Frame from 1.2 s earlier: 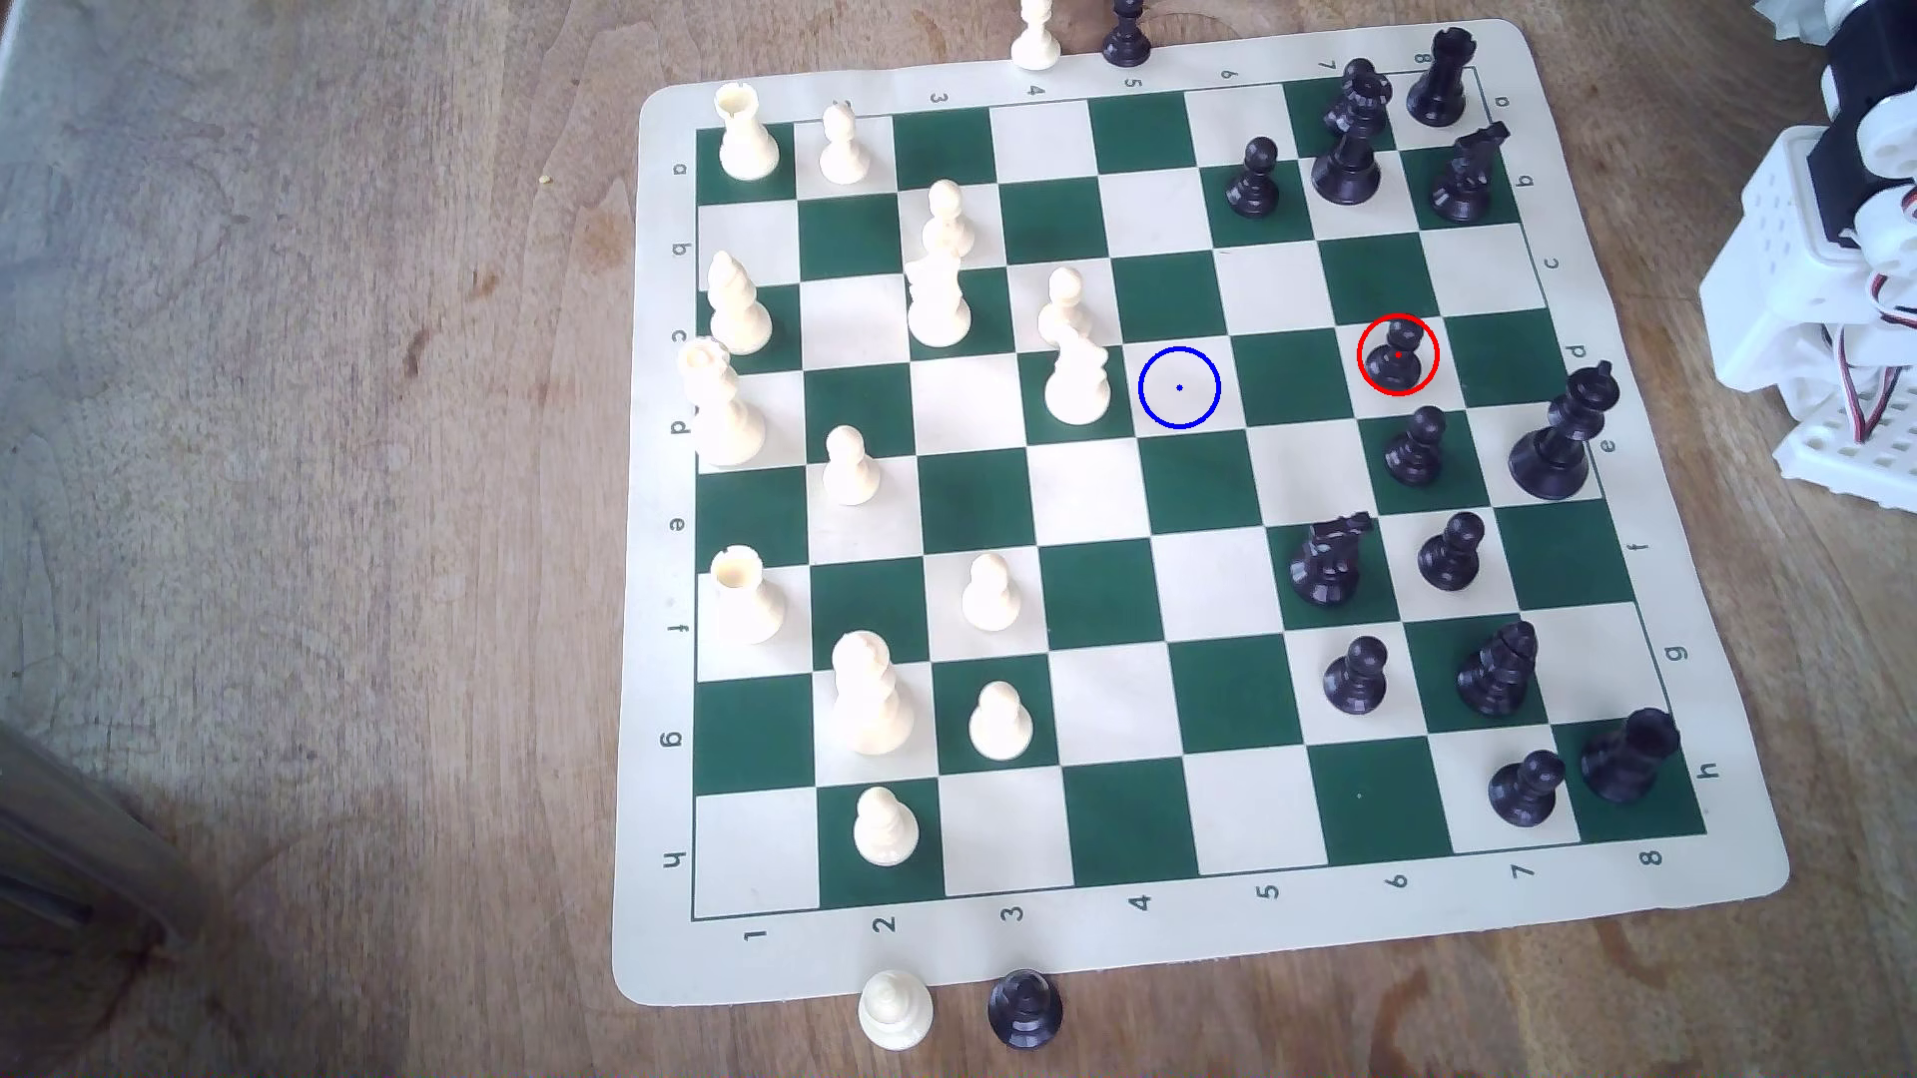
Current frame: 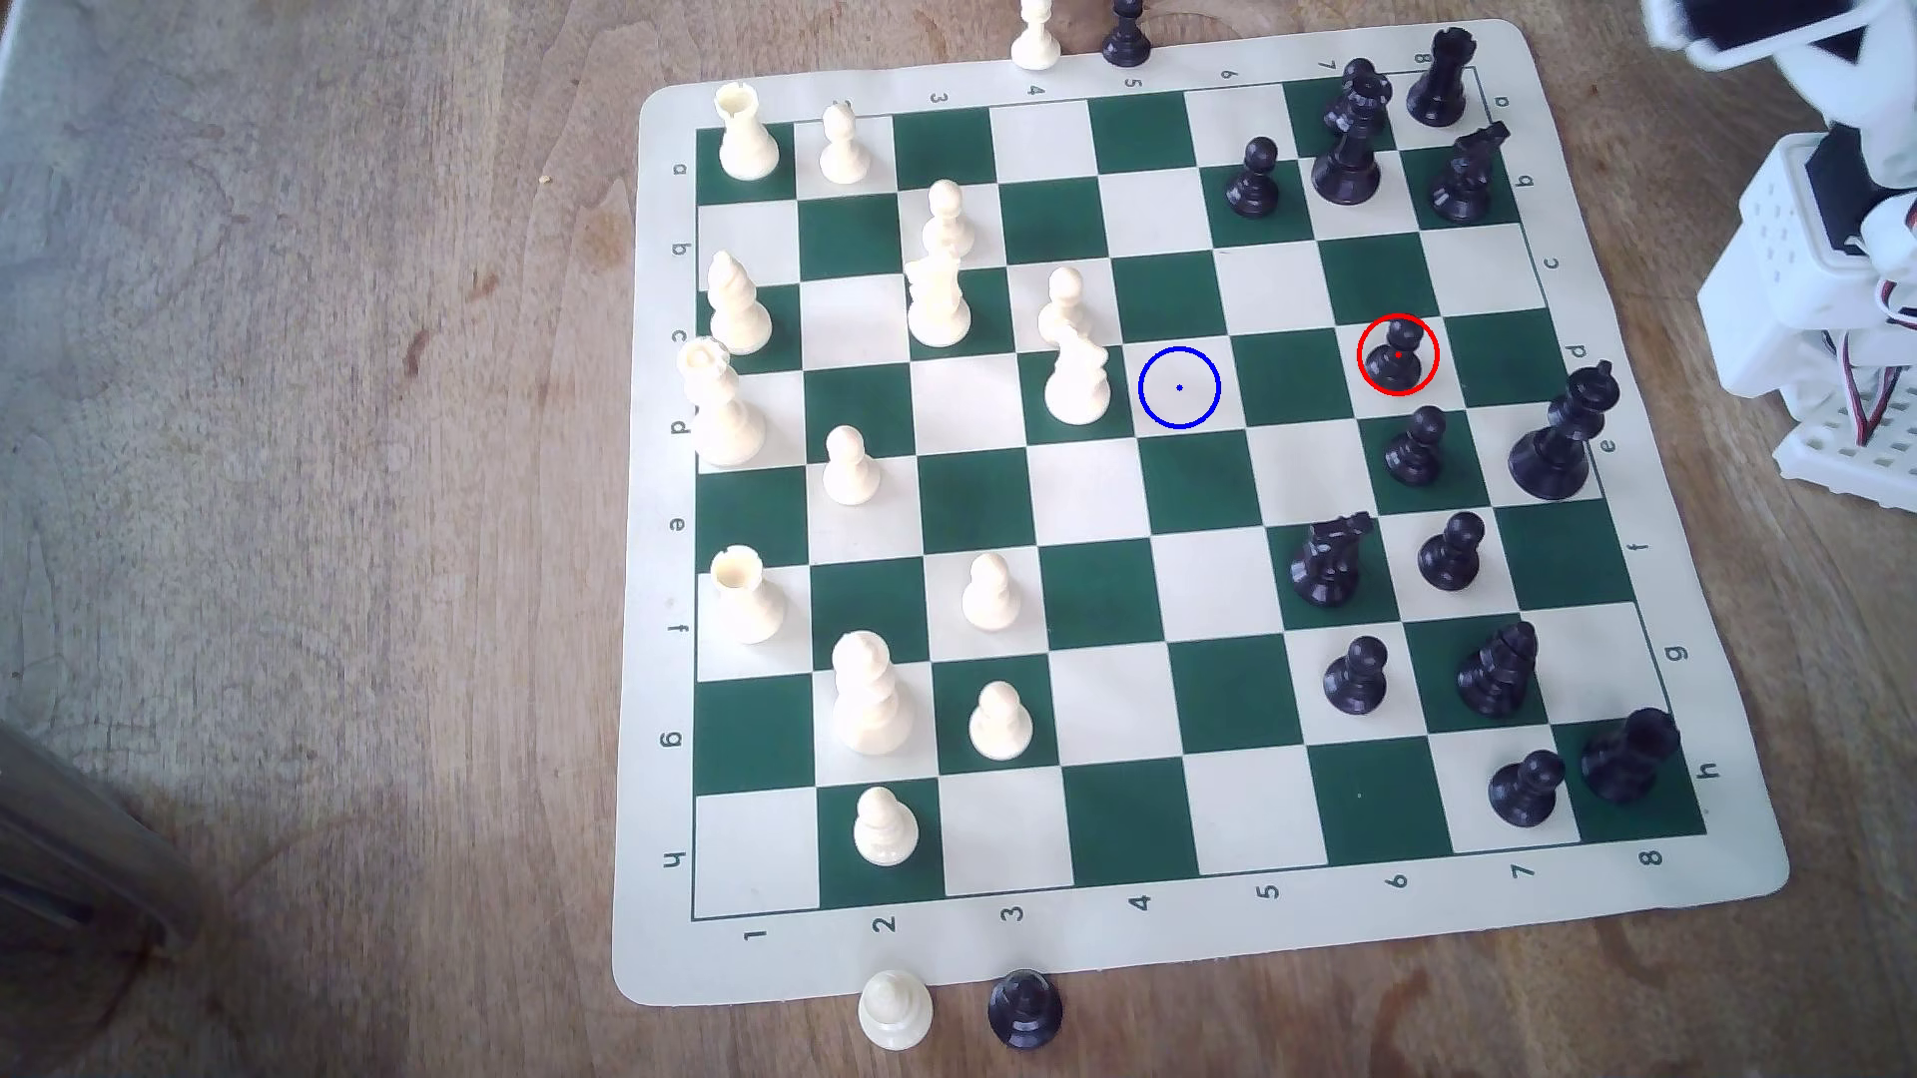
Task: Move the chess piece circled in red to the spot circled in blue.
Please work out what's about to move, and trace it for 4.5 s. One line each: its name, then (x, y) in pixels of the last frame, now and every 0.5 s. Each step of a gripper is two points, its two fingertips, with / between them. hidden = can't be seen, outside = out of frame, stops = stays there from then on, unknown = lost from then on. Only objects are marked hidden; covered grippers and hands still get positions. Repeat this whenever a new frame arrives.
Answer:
black chess pawn: (1393, 353) (1393, 353) (1393, 353) (1393, 353) (1393, 353) (1392, 352) (1395, 332) (1367, 314) (1281, 334) (1195, 355)
gripper: outside (1316, 122)/(1320, 146) (1373, 205)/(1371, 219) (1390, 263)/(1388, 298) (1389, 308)/(1389, 339) (1391, 326)/(1390, 358) (1391, 336)/(1391, 350) (1296, 244)/(1297, 260) (1161, 335)/(1162, 350) (1165, 342)/(1165, 356)

